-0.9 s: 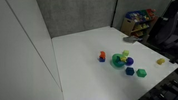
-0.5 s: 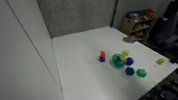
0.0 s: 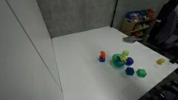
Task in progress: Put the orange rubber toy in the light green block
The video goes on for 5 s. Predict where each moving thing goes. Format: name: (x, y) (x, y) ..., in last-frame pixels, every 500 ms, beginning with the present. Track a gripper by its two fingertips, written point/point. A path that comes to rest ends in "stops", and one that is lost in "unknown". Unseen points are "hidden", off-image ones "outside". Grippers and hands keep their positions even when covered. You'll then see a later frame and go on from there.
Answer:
orange rubber toy: (103, 55) (103, 55) (103, 55) (103, 55) (103, 55) (103, 55) (103, 55) (103, 55) (102, 53) (102, 49) (107, 41)
gripper: (164, 20)/(157, 26) (152, 22)/(145, 27) (138, 26)/(131, 30) (126, 32)/(119, 36) (117, 38)/(111, 42) (113, 43)/(108, 48) (109, 48)/(104, 52) (105, 50)/(101, 54) (103, 53)/(101, 54) (102, 47)/(100, 48) (107, 38)/(106, 39)

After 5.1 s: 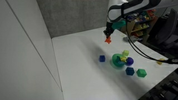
orange rubber toy: (108, 40) (119, 38) (128, 39) (131, 42) (131, 45) (130, 48) (128, 48) (127, 49) stops
gripper: (109, 38)/(107, 38) (120, 35)/(119, 35) (130, 36)/(129, 37) (133, 40)/(132, 40) (133, 44)/(132, 44) (132, 46)/(131, 47) (129, 46)/(128, 46) (129, 47)/(127, 48) (130, 44)/(124, 45) (131, 38)/(124, 39) (137, 38)/(130, 40)

